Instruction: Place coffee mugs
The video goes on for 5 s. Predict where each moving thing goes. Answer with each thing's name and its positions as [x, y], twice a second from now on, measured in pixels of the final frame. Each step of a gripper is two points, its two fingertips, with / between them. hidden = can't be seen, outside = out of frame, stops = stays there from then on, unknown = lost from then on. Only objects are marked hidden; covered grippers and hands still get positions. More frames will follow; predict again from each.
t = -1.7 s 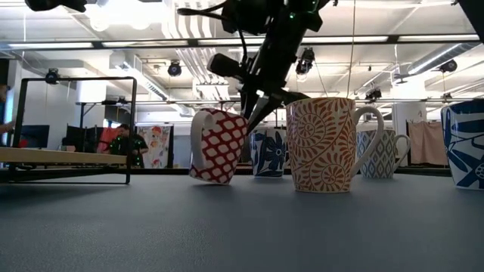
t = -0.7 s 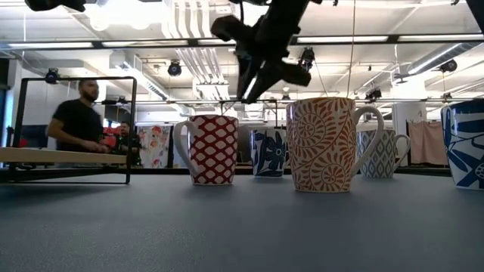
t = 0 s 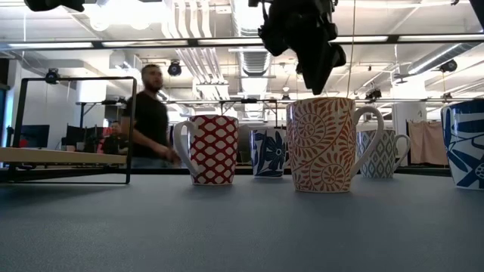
orange leaf-patterned mug: [326, 144] [297, 143] [269, 142] [234, 131] [223, 127] [196, 134] [186, 129] [170, 133] [173, 136] [177, 138] [177, 138]
robot's right gripper: [302, 94]/[307, 100] [301, 123]/[306, 127] [285, 123]/[285, 123] [251, 113]/[251, 113] [244, 101]/[244, 101] [207, 108]/[207, 108] [208, 99]/[208, 99] [191, 96]/[195, 98] [189, 88]/[201, 96] [198, 97]/[203, 101] [205, 110]/[207, 110]

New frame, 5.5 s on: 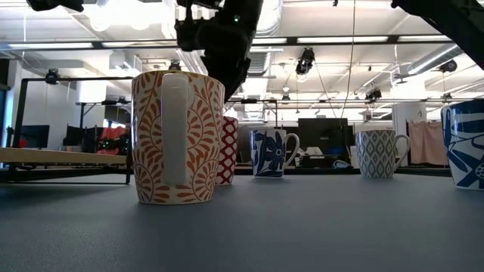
red and white lattice mug: [211, 150] [215, 150] [208, 147] [201, 146] [198, 147] [194, 148] stops
blue floral mug: [271, 153] [271, 153] [271, 153] [271, 153] [271, 153] [271, 153] [270, 152] [269, 150] [269, 148] [290, 135] [289, 127]
robot's right gripper: [203, 115]/[206, 117] [207, 138]/[209, 138] [185, 126]/[185, 126] [177, 120]/[180, 122] [175, 76]/[181, 82] [232, 104]/[236, 104] [253, 140]/[257, 141] [252, 147]/[255, 148] [249, 144]/[249, 144] [253, 122]/[253, 122] [235, 95]/[239, 98]

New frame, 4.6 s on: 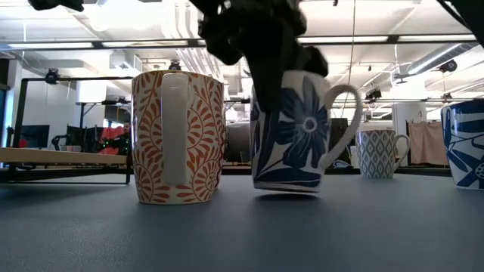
blue floral mug: [295, 131] [287, 125] [279, 128] [277, 132] stops
gray diamond-patterned mug: [379, 154] [379, 154] [379, 154] [379, 154] [379, 154] [382, 154] [383, 154] [383, 154] [365, 152] [311, 146] [304, 141]
robot's right gripper: [255, 115]/[255, 115] [236, 95]/[240, 98] [222, 63]/[240, 80] [281, 79]/[291, 83] [330, 112]/[335, 111] [349, 144]/[357, 143] [343, 137]/[352, 136] [351, 149]/[359, 147] [349, 165]/[349, 165] [282, 132]/[282, 133] [264, 110]/[264, 110]

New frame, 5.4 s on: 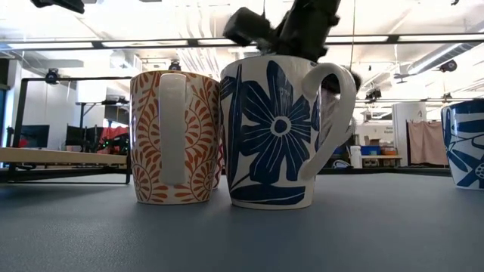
gray diamond-patterned mug: [309, 138] hidden hidden hidden [278, 148] hidden hidden hidden hidden hidden hidden
robot's left gripper: [83, 24]/[83, 21] [82, 23]/[81, 20] [82, 23]/[81, 20] [82, 23]/[81, 20] [82, 23]/[81, 20] [82, 23]/[81, 20] [83, 21]/[82, 18] [95, 13]/[95, 9] outside [151, 11]/[153, 7] [167, 53]/[169, 49]
robot's right gripper: [258, 121]/[258, 121] [241, 137]/[241, 137] [235, 136]/[237, 136] [248, 155]/[250, 155] [238, 143]/[240, 143] [236, 145]/[244, 147] [226, 90]/[236, 95] [304, 85]/[307, 85] [297, 66]/[301, 73] [332, 83]/[333, 91] [340, 96]/[342, 103]

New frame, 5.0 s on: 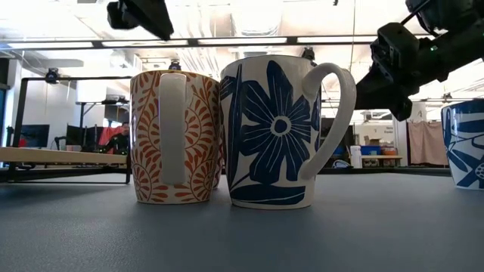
red and white lattice mug: [194, 148] [194, 148] [194, 148] [196, 147] [201, 144] [201, 131] [178, 82] [109, 49] [32, 39] hidden hidden
robot's left gripper: [167, 53]/[169, 49] [171, 97]/[173, 95] [176, 120]/[179, 119] [183, 133]/[186, 133] [186, 154]/[191, 154] [203, 138]/[204, 138] [183, 97]/[183, 97] [122, 74]/[122, 73] outside outside outside

